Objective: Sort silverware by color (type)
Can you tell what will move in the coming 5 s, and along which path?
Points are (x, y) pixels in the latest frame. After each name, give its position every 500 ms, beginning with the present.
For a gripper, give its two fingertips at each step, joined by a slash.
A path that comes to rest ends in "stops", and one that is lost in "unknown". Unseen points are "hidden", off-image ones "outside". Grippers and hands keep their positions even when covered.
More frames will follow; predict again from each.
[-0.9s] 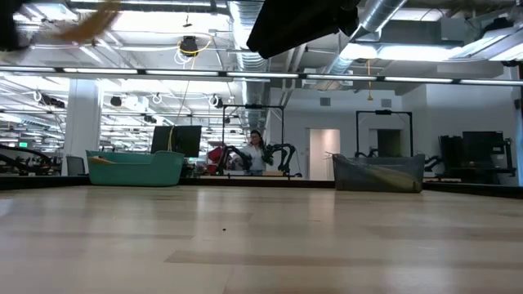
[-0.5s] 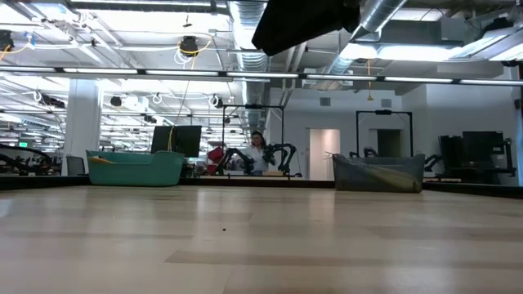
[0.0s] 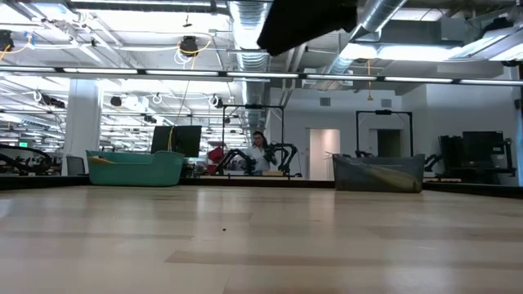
robot's left gripper: outside (37, 34)/(28, 19) (164, 52)/(162, 45) (148, 41)/(145, 35) (136, 68)/(133, 63) (137, 80)/(135, 77) stops
robot's right gripper: (260, 43)/(271, 51) (310, 15)/(318, 20) (352, 18)/(350, 29) (376, 43)/(374, 49) (391, 65)/(389, 71) (403, 75)/(401, 81) (405, 92)/(403, 98) stops

